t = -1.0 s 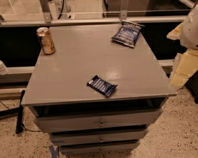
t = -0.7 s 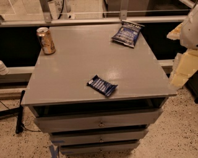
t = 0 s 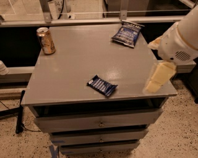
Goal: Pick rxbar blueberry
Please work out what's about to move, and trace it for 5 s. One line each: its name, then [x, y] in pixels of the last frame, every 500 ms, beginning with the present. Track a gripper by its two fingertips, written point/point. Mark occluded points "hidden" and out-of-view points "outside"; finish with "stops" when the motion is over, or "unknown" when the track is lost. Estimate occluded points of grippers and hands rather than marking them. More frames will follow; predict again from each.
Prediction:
dark blue RXBAR snack bar: [102, 86] [102, 86] [102, 86] [102, 86] [101, 86] [101, 87] [101, 89] [102, 83] [106, 70] [110, 73] [112, 74]
robot gripper: [145, 92]/[148, 46] [122, 96]/[130, 55] [109, 100]/[121, 63] [106, 96]/[115, 69] [103, 92]/[110, 75] [101, 88]/[105, 79] [102, 82]/[104, 79] [103, 76]/[104, 73] [104, 61]/[105, 58] [108, 48]/[109, 46] [112, 53]/[113, 50]

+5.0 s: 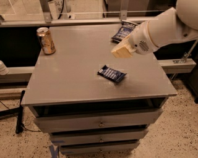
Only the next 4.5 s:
dark blue RXBAR snack bar: [112, 74] [112, 74] [112, 74] [112, 74] [112, 74] [112, 74] [111, 74] [108, 73] [101, 69] [92, 59]
robot gripper: [112, 53]/[113, 50] [114, 65]/[117, 57] [116, 77]/[122, 63] [113, 90]/[126, 62] [111, 95]/[127, 64] [108, 91]/[121, 68] [107, 87]/[117, 69] [106, 81]/[112, 69] [101, 75]/[106, 64] [92, 64]/[97, 53]

